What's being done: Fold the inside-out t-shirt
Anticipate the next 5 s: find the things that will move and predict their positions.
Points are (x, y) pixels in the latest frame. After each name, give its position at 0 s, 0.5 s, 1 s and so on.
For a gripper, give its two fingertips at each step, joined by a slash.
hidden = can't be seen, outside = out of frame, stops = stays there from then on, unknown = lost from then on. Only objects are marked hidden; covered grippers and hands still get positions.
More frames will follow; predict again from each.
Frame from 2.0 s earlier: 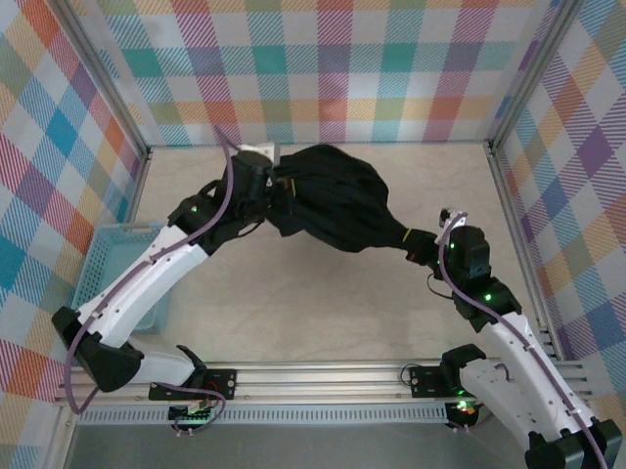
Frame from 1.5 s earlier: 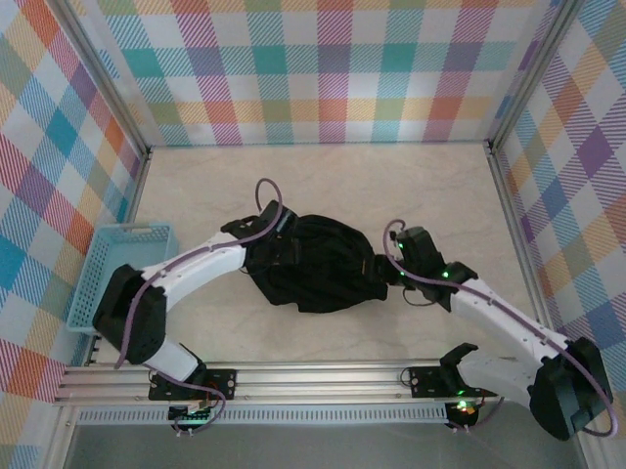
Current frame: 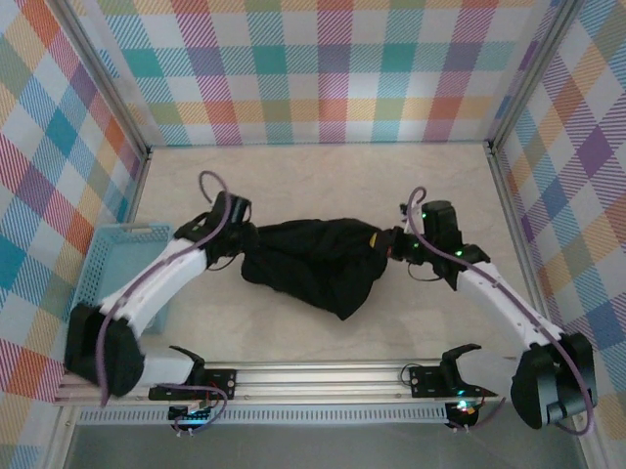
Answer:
black t-shirt: (317, 262) (322, 268) (330, 265) (329, 266) (322, 275) (317, 281) (320, 280) (321, 274) (322, 268) (317, 263) (317, 265)
robot's left gripper: (242, 239)/(251, 236) (290, 263)/(316, 269) (298, 271)/(298, 271) (249, 244)/(249, 244) (244, 278)/(273, 279) (281, 273)/(304, 279) (292, 263)/(292, 263) (245, 182)/(245, 182) (253, 258)/(270, 259) (312, 262)/(340, 282) (325, 263)/(330, 266)
robot's right gripper: (372, 241)/(373, 241) (366, 256)/(366, 256) (375, 250)/(376, 250) (395, 245)/(399, 249) (374, 260)/(394, 262) (368, 281)/(385, 281) (380, 263)/(381, 263) (404, 184)/(405, 184) (373, 287)/(374, 287) (364, 264)/(365, 264) (366, 271)/(366, 271)

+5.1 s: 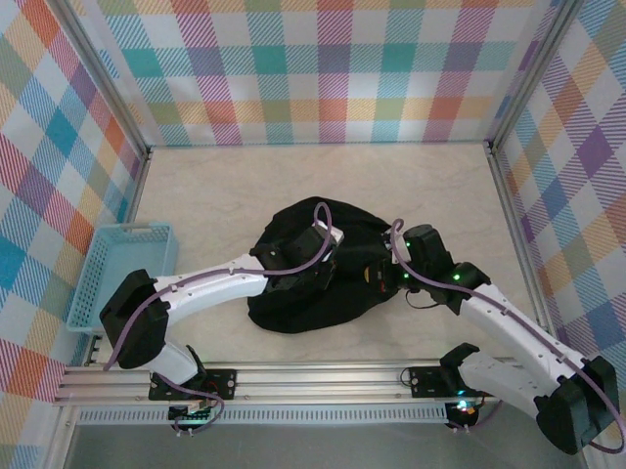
black t-shirt: (318, 266) (322, 264) (324, 262) (326, 261) (327, 258) (328, 246) (320, 253) (315, 278) stops
robot's left gripper: (325, 262)/(329, 264) (331, 245)/(332, 245) (324, 223)/(335, 226) (291, 266)/(318, 273) (307, 261)/(307, 261) (264, 215)/(264, 215) (253, 203)/(254, 203) (228, 239)/(248, 234) (280, 271)/(306, 269) (310, 277)/(324, 278) (330, 241)/(331, 241)
robot's right gripper: (367, 273)/(368, 273) (361, 283)/(371, 282) (356, 280)/(374, 279) (358, 272)/(372, 272) (374, 263)/(375, 263) (413, 209)/(414, 209) (396, 216)/(397, 216) (333, 260)/(337, 259) (349, 264)/(373, 261) (356, 282)/(371, 283) (369, 267)/(370, 267)

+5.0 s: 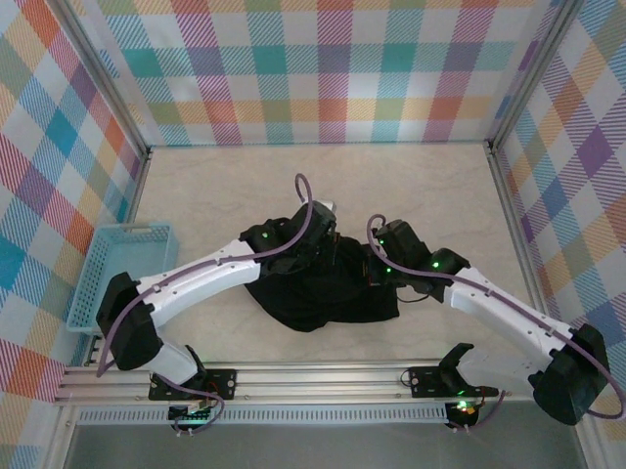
robot's left gripper: (330, 242)/(331, 242) (323, 231)/(323, 231) (321, 251)/(321, 251) (321, 253)/(322, 254) (307, 272)/(328, 277) (319, 285)/(319, 285) (316, 295)/(317, 295) (321, 295)/(321, 295) (304, 293)/(322, 300) (317, 287)/(331, 294) (318, 286)/(329, 292)
robot's right gripper: (368, 267)/(369, 267) (369, 253)/(384, 253) (340, 259)/(361, 252) (331, 257)/(334, 255) (338, 252)/(339, 252) (367, 235)/(368, 235) (359, 255)/(376, 254) (346, 272)/(364, 273) (356, 280)/(357, 280) (351, 284)/(352, 284) (352, 291)/(353, 291)

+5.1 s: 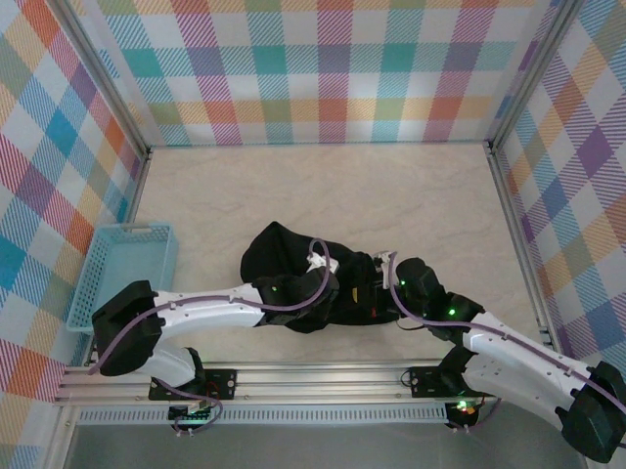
robot's left gripper: (321, 290)/(328, 294) (318, 291)/(318, 291) (327, 301)/(327, 302) (331, 296)/(332, 296) (331, 295)/(331, 295) (306, 266)/(306, 266) (307, 288)/(316, 291) (321, 295)/(333, 302) (334, 294)/(334, 294) (342, 295)/(342, 295) (341, 293)/(341, 294)
robot's right gripper: (354, 291)/(354, 291) (366, 291)/(367, 291) (372, 297)/(382, 296) (354, 298)/(366, 297) (353, 302)/(363, 301) (360, 294)/(361, 294) (358, 292)/(359, 292) (359, 296)/(360, 296) (363, 300)/(381, 296) (356, 318)/(386, 313) (363, 316)/(387, 316)

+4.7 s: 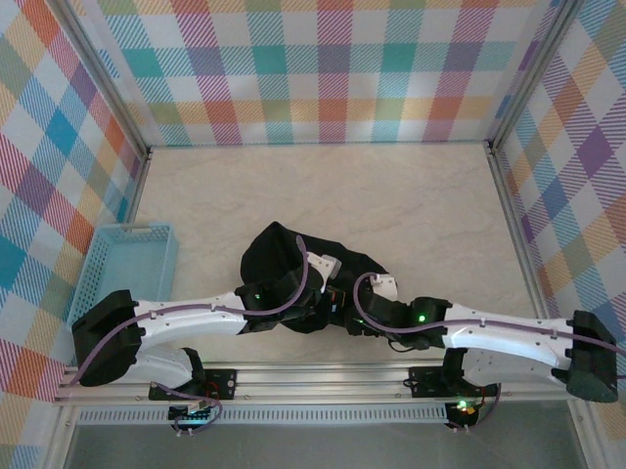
robot's left gripper: (342, 295)/(343, 295) (336, 290)/(337, 291) (337, 292)/(338, 293) (337, 293)/(338, 293) (313, 247)/(314, 247) (302, 274)/(317, 277) (328, 290)/(339, 295) (316, 282)/(332, 285) (324, 287)/(324, 287) (312, 294)/(312, 294) (312, 295)/(312, 295)
robot's right gripper: (353, 316)/(385, 313) (378, 318)/(394, 319) (374, 323)/(388, 323) (368, 326)/(378, 326) (384, 294)/(385, 294) (373, 308)/(373, 308) (361, 318)/(362, 318) (357, 325)/(358, 325) (361, 324)/(362, 324) (353, 310)/(369, 305) (345, 295)/(349, 294)

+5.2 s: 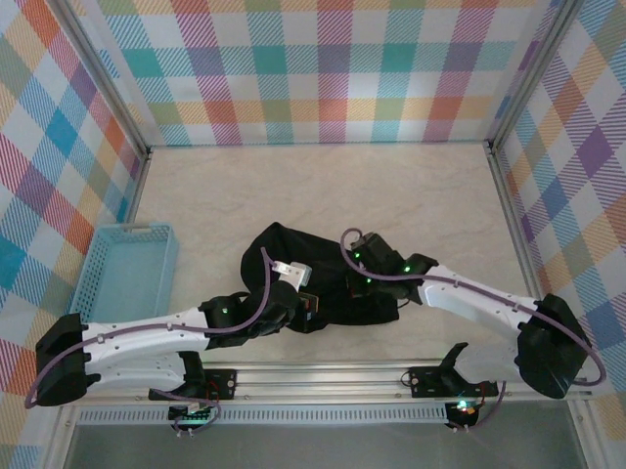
robot's left gripper: (315, 299)/(315, 299) (317, 303)/(317, 303) (320, 305)/(320, 305) (325, 312)/(325, 312) (316, 300)/(330, 307) (321, 297)/(337, 305) (314, 301)/(329, 308) (305, 301)/(319, 306) (300, 300)/(315, 305) (281, 289)/(300, 289) (278, 281)/(307, 280)
robot's right gripper: (352, 282)/(353, 282) (347, 281)/(357, 280) (332, 299)/(345, 297) (336, 300)/(341, 300) (353, 327)/(353, 327) (360, 331)/(366, 331) (358, 315)/(369, 315) (342, 327)/(353, 327) (343, 337)/(351, 336) (353, 320)/(353, 320) (363, 320)/(372, 318)

